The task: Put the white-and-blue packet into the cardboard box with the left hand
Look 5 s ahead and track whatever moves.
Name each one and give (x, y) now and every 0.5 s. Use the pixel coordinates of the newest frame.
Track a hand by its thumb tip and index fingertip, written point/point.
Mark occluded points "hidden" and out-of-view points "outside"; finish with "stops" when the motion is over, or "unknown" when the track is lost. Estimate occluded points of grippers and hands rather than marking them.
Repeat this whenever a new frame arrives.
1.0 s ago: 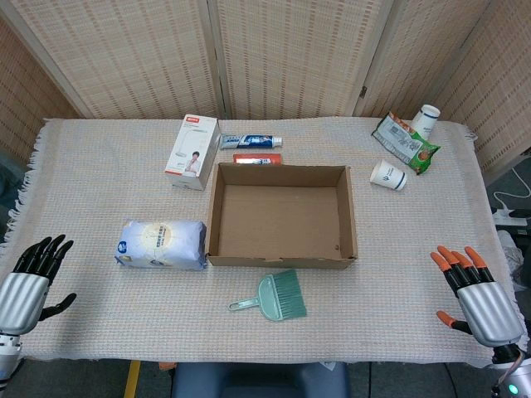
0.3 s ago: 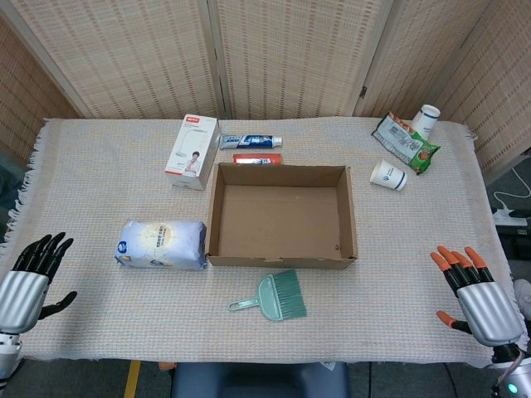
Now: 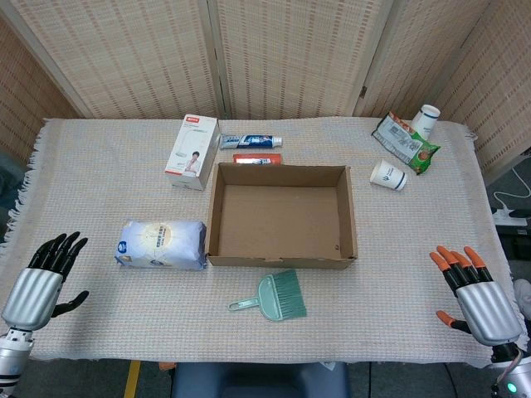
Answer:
white-and-blue packet: (161, 245) (161, 245) (161, 245) (161, 245) (161, 245) (161, 244) (158, 245) (126, 225) (156, 190) (227, 209) (280, 220)
left hand: (86, 293)/(85, 240) (120, 283)/(126, 229) (149, 272)/(158, 220) (157, 266)/(170, 216) (158, 262)/(172, 214) (158, 261)/(172, 214) (154, 263)/(164, 224) (124, 245)/(134, 202) (150, 213)/(163, 167) (217, 231)/(233, 186) (270, 238)/(287, 197)
right hand: (438, 313)/(431, 254) (439, 313)/(431, 254) (441, 311)/(435, 251) (442, 309)/(437, 250) (444, 308)/(440, 248) (444, 307)/(440, 247) (445, 307)/(441, 246) (444, 307)/(441, 247) (446, 306)/(444, 245) (450, 305)/(449, 244) (451, 304)/(452, 243)

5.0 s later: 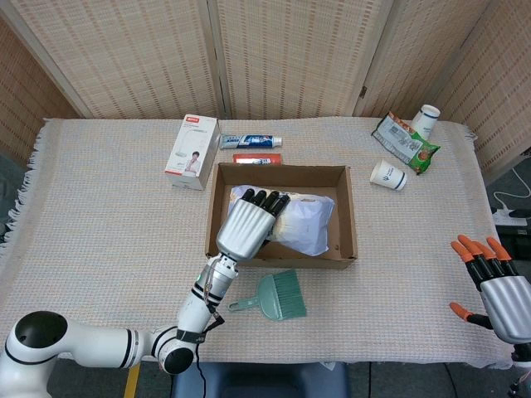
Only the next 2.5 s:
white-and-blue packet: (280, 220) (283, 215) (263, 226) (259, 228) stops
left hand: (270, 238)/(287, 197) (273, 234)/(290, 192) (261, 219)/(278, 174) (198, 196)/(206, 145) (104, 210)/(98, 155) (74, 256)/(66, 201)
right hand: (451, 304)/(452, 243) (452, 305)/(453, 244) (451, 305)/(452, 244) (446, 309)/(444, 248) (440, 314)/(434, 254) (437, 315)/(430, 256)

